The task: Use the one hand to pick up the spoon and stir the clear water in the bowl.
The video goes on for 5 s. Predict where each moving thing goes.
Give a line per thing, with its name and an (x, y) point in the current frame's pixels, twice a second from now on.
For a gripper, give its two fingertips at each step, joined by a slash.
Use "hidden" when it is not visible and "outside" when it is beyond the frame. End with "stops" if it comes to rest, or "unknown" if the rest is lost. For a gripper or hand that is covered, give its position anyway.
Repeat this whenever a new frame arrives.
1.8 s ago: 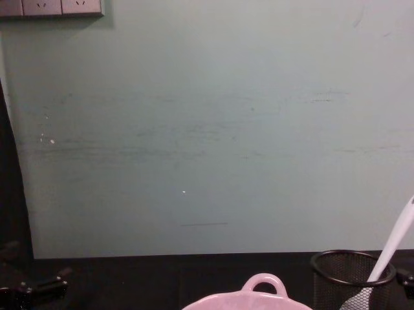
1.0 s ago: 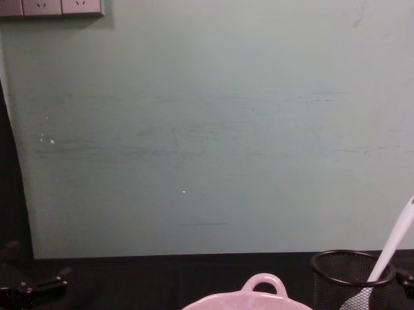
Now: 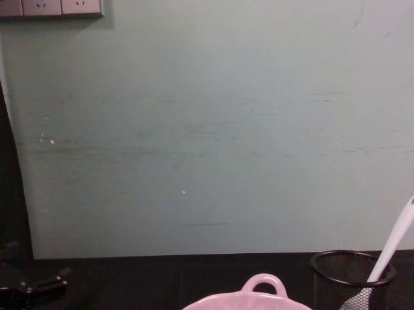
white silicone spatula: (380, 266) (380, 266) (380, 266) (380, 266) (376, 247) (366, 223) (330, 180) (288, 190) (267, 212) (266, 215) (236, 222)
robot's right gripper: outside (408, 213)/outside (389, 193)/outside (397, 198)/(413, 210) (406, 196)/(411, 200) (383, 146)/(389, 148) (344, 81)/(350, 81) (276, 92)/(281, 92) (256, 121)/(261, 120) (257, 121)/(262, 120) (233, 123)/(238, 122)

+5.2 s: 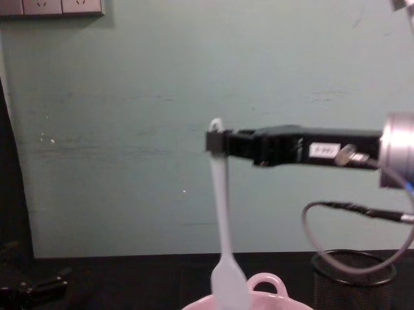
white silicone spatula: (224, 224) (206, 265) (219, 266) (246, 280) (229, 285) (232, 279) (269, 270) (253, 281) (225, 282) (247, 278) (264, 284)
robot's right gripper: (209, 142)/(213, 140) (191, 179)/(196, 177) (204, 186)/(209, 184) (245, 189)/(249, 187) (210, 198)/(215, 195) (208, 188)/(213, 186) (258, 180)/(263, 178) (247, 194)/(252, 192) (186, 193)/(192, 190) (219, 184)/(224, 182) (248, 196)/(253, 194)

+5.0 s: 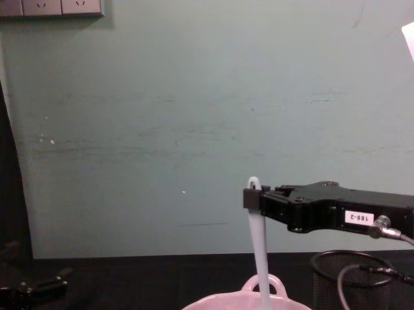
white silicone spatula: (264, 284) (217, 285) (226, 269) (263, 276) (226, 284) (224, 272) (257, 259) (250, 270) (221, 279) (243, 268) (264, 271)
robot's right gripper: (248, 196)/(253, 194) (203, 198)/(209, 195) (216, 191)/(221, 189) (253, 193)/(258, 190) (196, 208)/(202, 204) (204, 180)/(209, 179) (261, 174)/(266, 173) (236, 196)/(241, 193) (179, 188)/(185, 186) (219, 188)/(224, 186) (251, 187)/(256, 185)

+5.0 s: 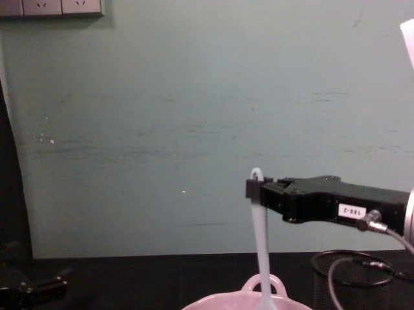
white silicone spatula: (264, 271) (208, 290) (212, 273) (260, 272) (225, 286) (220, 263) (250, 215) (279, 166) (321, 166) (342, 178) (350, 213)
robot's right gripper: (251, 187)/(256, 185) (185, 205)/(192, 203) (195, 191)/(201, 189) (257, 187)/(262, 186) (214, 203)/(220, 200) (181, 184)/(188, 182) (226, 113)/(232, 111) (269, 76)/(274, 75) (309, 77)/(315, 76) (343, 92)/(349, 91) (348, 134)/(353, 133)

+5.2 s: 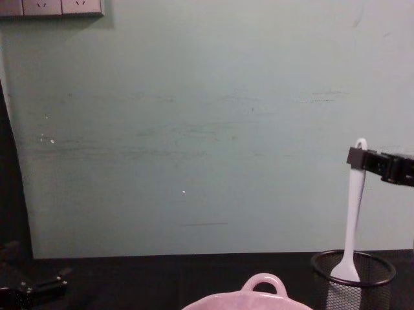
white silicone spatula: (351, 232) (352, 253) (358, 258) (369, 263) (379, 266) stops
robot's right gripper: (353, 153)/(358, 153) (363, 176)/(368, 177) (372, 185)/(377, 187) (386, 194)/(395, 197) (398, 204)/outside (406, 231)/outside outside outside outside stops

